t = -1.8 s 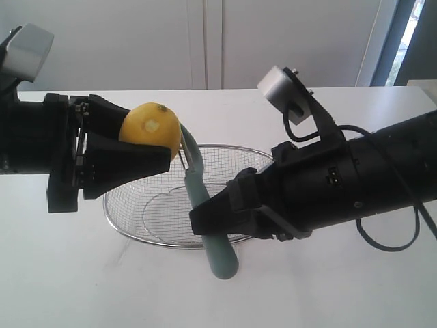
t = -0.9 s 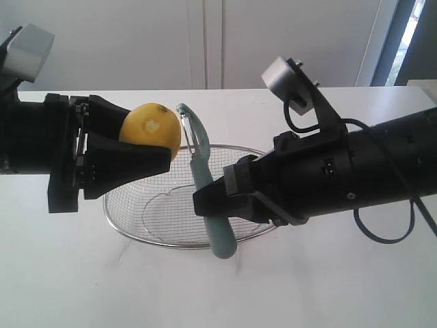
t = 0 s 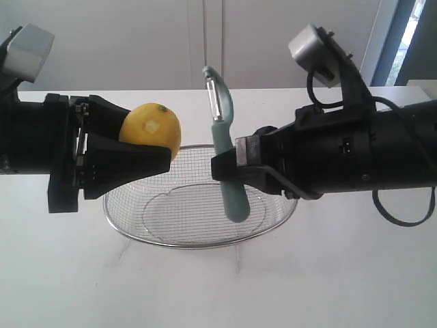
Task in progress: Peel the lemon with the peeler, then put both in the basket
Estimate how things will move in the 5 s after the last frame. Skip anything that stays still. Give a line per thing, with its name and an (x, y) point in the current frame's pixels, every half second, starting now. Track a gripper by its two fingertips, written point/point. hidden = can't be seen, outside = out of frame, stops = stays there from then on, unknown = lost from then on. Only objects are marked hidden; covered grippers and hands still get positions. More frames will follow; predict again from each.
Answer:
teal peeler: (225, 144) (236, 155) (244, 168) (243, 179) (243, 186) (241, 194) (212, 204) (194, 208) stops
robot's right gripper: (214, 168)/(230, 169) (249, 160)/(266, 158) (240, 188)/(255, 184) (238, 195)/(253, 191) (237, 201)/(251, 197) (238, 203)/(252, 199) (235, 204)/(256, 198) (240, 201)/(254, 198) (256, 184)/(256, 184) (319, 141)/(319, 141) outside

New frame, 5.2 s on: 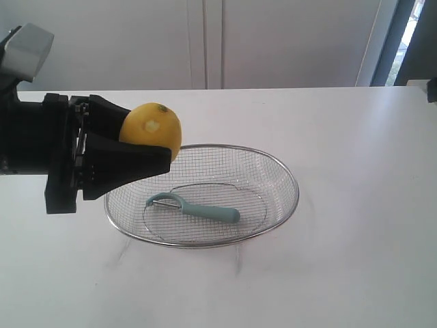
yellow lemon: (150, 133) (150, 133) (150, 133) (150, 133) (143, 137) (110, 139) (113, 142) (141, 159) (152, 172) (158, 182) (163, 192)
robot's left gripper: (163, 130)/(173, 159) (163, 130)/(173, 159) (163, 130)/(173, 159) (162, 131)/(172, 156) (148, 138)/(165, 157) (104, 142)/(129, 163) (89, 139)/(118, 170) (128, 153)/(154, 184) (141, 177)/(165, 206) (147, 188)/(171, 217) (150, 189)/(174, 218)

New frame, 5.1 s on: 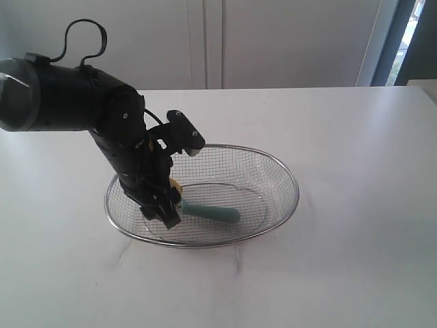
yellow lemon: (164, 194) (166, 198) (167, 202) stops
robot's left gripper: (150, 189)/(174, 217) (153, 190)/(177, 218) (153, 197)/(176, 225) (152, 195)/(177, 226) (151, 183)/(176, 215) (155, 173)/(168, 189) (151, 169)/(153, 171) (94, 139)/(97, 140) (58, 147)/(61, 147) stops

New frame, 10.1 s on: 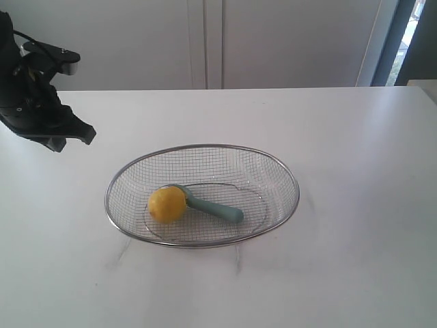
robot's left gripper: (58, 147)/(61, 148) (61, 128)/(64, 129) (46, 111)/(49, 112) (24, 122)/(28, 122) outside outside outside outside outside outside outside

